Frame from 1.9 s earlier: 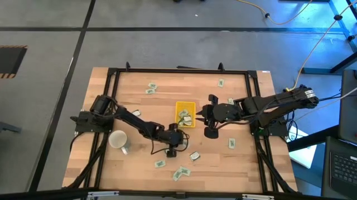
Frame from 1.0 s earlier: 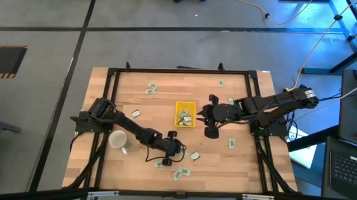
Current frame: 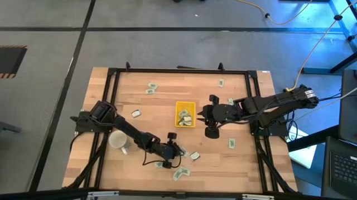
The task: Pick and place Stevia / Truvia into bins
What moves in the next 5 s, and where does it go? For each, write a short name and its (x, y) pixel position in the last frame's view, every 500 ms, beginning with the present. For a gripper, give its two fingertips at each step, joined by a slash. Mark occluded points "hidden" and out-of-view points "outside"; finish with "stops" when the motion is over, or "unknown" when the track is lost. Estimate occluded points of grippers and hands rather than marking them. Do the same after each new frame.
green and white sweetener packet: (184, 152) (184, 151) (184, 151) (183, 151) (186, 119) (184, 116) stops
robot's left gripper: (181, 150)/(180, 153) (180, 150)/(180, 153) (179, 149)/(179, 151) (180, 150)/(180, 150) (186, 122)/(186, 122) (184, 117)/(184, 117) (186, 120)/(186, 122) (174, 146)/(173, 148) (171, 149)/(170, 152) stops
robot's right gripper: (198, 119)/(198, 115) (198, 119)/(198, 115) (198, 119)/(198, 115) (198, 119)/(198, 115) (197, 119)/(198, 115) (197, 119)/(198, 115) (198, 119)/(198, 115) (198, 119)/(199, 115) (198, 119)/(198, 115) (198, 120)/(199, 116) (202, 138)/(201, 134)

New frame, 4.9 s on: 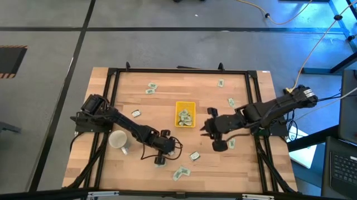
green and white sweetener packet: (170, 152) (175, 136) (180, 120) (184, 111) (185, 112) (185, 112) hidden hidden (186, 115) stops
green and white sweetener packet: (195, 156) (195, 156) (195, 156) (195, 156) (195, 156) (194, 156) (194, 156) (194, 156) (193, 143) (186, 127) (182, 122)
robot's left gripper: (171, 151)/(171, 152) (181, 142)/(181, 142) (185, 119)/(185, 119) (182, 117)/(182, 117) (181, 118)/(182, 119) (189, 118)/(189, 120) (196, 126)/(196, 128) (195, 129)/(195, 131) (190, 142)/(189, 143) (174, 150)/(174, 151) (170, 149)/(170, 150)
robot's right gripper: (201, 136)/(201, 131) (200, 149)/(199, 145) (202, 150)/(200, 146) (199, 155)/(198, 151) (199, 156)/(198, 153) (198, 157)/(197, 153) (197, 157)/(197, 154) (197, 155)/(197, 155) (196, 142)/(196, 142) (188, 124)/(188, 123) (188, 122)/(188, 121)

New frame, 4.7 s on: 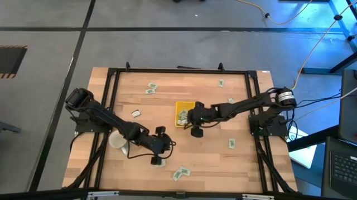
green and white sweetener packet: (160, 164) (160, 164) (160, 164) hidden hidden (162, 163) (174, 146) (182, 126) (186, 118) stops
robot's left gripper: (170, 149)/(170, 150) (169, 151)/(169, 152) (165, 161)/(165, 163) (164, 162)/(163, 165) (163, 163)/(163, 164) (165, 163)/(165, 163) (179, 146)/(179, 146) (186, 117)/(186, 117) (186, 115)/(186, 116) (190, 113)/(191, 115) (192, 113)/(193, 115)
robot's right gripper: (188, 121)/(188, 121) (188, 122)/(188, 120) (188, 123)/(188, 120) (188, 123)/(188, 120) (189, 124)/(190, 121) (190, 124)/(191, 120) (203, 128)/(204, 124) (218, 137)/(219, 134) (231, 146)/(232, 142) stops

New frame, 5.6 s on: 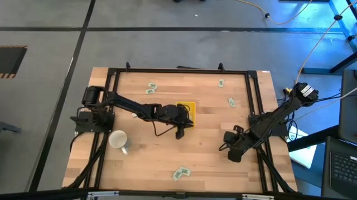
green and white sweetener packet: hidden (208, 130) (192, 118) (187, 118) stops
green and white sweetener packet: (185, 171) (185, 171) (185, 171) (185, 171) (185, 171) (185, 171) (185, 171) (186, 172) (185, 171) (184, 169) (184, 159)
robot's left gripper: (194, 123)/(194, 126) (192, 143)/(191, 146) (185, 150)/(184, 153) (184, 151)/(183, 154) (184, 152)/(183, 155) (186, 161)/(185, 165) (184, 166)/(182, 170) (182, 168)/(181, 170) (181, 169)/(181, 169) (181, 168)/(181, 168) (182, 162)/(182, 162)
robot's right gripper: (227, 146)/(227, 146) (208, 134)/(208, 134) (193, 117)/(193, 117) (190, 120)/(190, 119) (190, 121)/(190, 119) (191, 120)/(191, 117) (191, 120)/(192, 117) (192, 120)/(193, 117) stops

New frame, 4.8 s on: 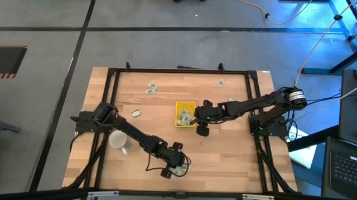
green and white sweetener packet: (183, 168) (186, 146) (188, 118) stops
green and white sweetener packet: (176, 173) (176, 173) (176, 173) (176, 173) (176, 173) (176, 173) (176, 173) (176, 173) (178, 167) (182, 137) (187, 114)
robot's left gripper: (182, 166)/(182, 166) (182, 145)/(182, 145) (185, 120)/(185, 120) (183, 117)/(184, 119) (180, 141)/(180, 143) (179, 164)/(177, 168) (178, 170)/(176, 173) (178, 171)/(176, 173) (174, 169)/(174, 169) (184, 131)/(184, 131) (185, 113)/(185, 113)
robot's right gripper: (194, 121)/(195, 117) (198, 121)/(199, 118) (200, 125)/(200, 122) (203, 126)/(204, 123) (203, 126)/(204, 122) (201, 124)/(202, 120) (201, 124)/(202, 120) (201, 124)/(202, 121) (201, 124)/(202, 121) (206, 119)/(208, 116) (216, 106)/(218, 104)

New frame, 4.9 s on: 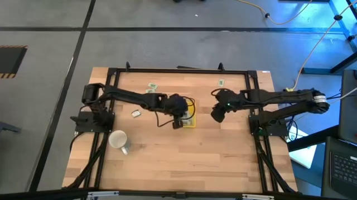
green and white sweetener packet: hidden hidden hidden hidden hidden hidden (187, 98) (185, 104) (183, 111) (182, 114) (182, 114)
robot's left gripper: (186, 114)/(186, 114) (184, 108)/(184, 110) (184, 97)/(185, 99) (181, 88)/(182, 91) (178, 90)/(179, 92) (165, 89)/(165, 91) (151, 96)/(152, 97) (146, 102)/(147, 103) (145, 104)/(146, 105) (139, 110)/(140, 112) (138, 113)/(139, 115)
robot's right gripper: (213, 109)/(215, 106) (225, 104)/(229, 103) (229, 106)/(232, 105) (231, 106)/(234, 105) (232, 107)/(233, 106) (217, 97)/(217, 97) (191, 99)/(192, 99) (187, 110)/(187, 110) stops

